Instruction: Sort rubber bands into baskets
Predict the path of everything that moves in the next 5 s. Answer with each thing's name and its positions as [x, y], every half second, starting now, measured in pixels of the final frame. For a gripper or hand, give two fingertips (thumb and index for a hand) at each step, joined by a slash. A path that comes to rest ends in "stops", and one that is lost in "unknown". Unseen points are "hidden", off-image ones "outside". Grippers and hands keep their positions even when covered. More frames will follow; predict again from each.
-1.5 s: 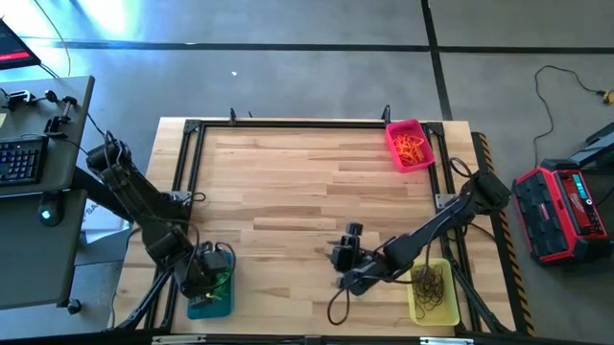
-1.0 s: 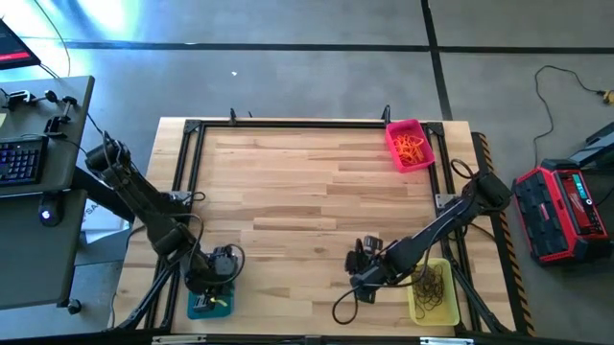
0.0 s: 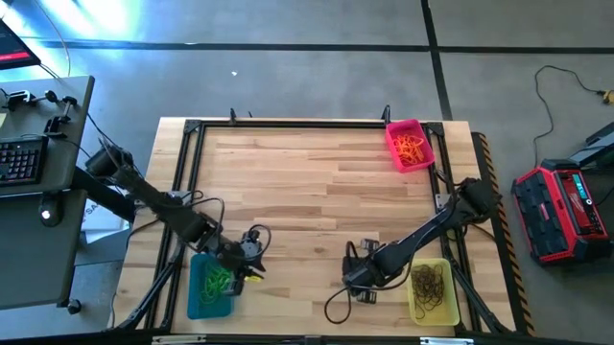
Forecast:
green rubber band: hidden hidden hidden [309, 251] [290, 261] [271, 270] hidden hidden hidden [220, 283] [219, 283]
robot's left gripper: [265, 272]/[263, 278] [295, 258]/[293, 266] [307, 241]/[306, 253] [313, 239]/[312, 251] [311, 244]/[311, 245] [293, 258]/[293, 258] [229, 301]/[229, 301] [223, 288]/[223, 288] [221, 285]/[221, 285] [219, 284]/[219, 287] [222, 284]/[222, 290]
robot's right gripper: [361, 274]/[361, 273] [327, 255]/[327, 255] [315, 245]/[315, 245] [307, 240]/[307, 240] [305, 240]/[305, 240] [309, 238]/[313, 228] [321, 232]/[321, 231] stops

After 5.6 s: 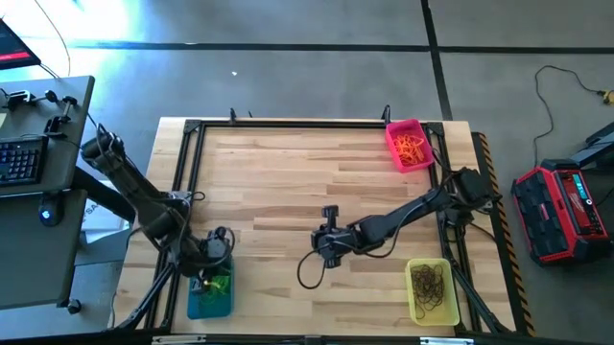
robot's left gripper: [232, 271]/[231, 275] [246, 253]/[244, 257] [267, 232]/[267, 233] [283, 201]/[283, 202] [280, 189]/[280, 190] [264, 186]/[264, 187] [249, 179]/[249, 180] [236, 165]/[237, 165] [234, 159]/[234, 160] stops
robot's right gripper: [314, 234]/[314, 234] [315, 228]/[315, 228] [340, 210]/[340, 210] [360, 192]/[360, 192] [372, 191]/[372, 191] [379, 190]/[379, 190] [385, 179]/[385, 179] [392, 164]/[392, 164] [398, 154]/[398, 154] stops

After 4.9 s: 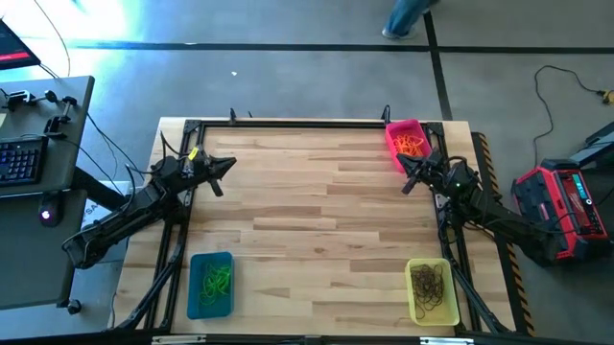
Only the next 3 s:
gloved human hand: outside outside outside outside outside [1, 249]/[13, 230] [16, 226]/[28, 211]

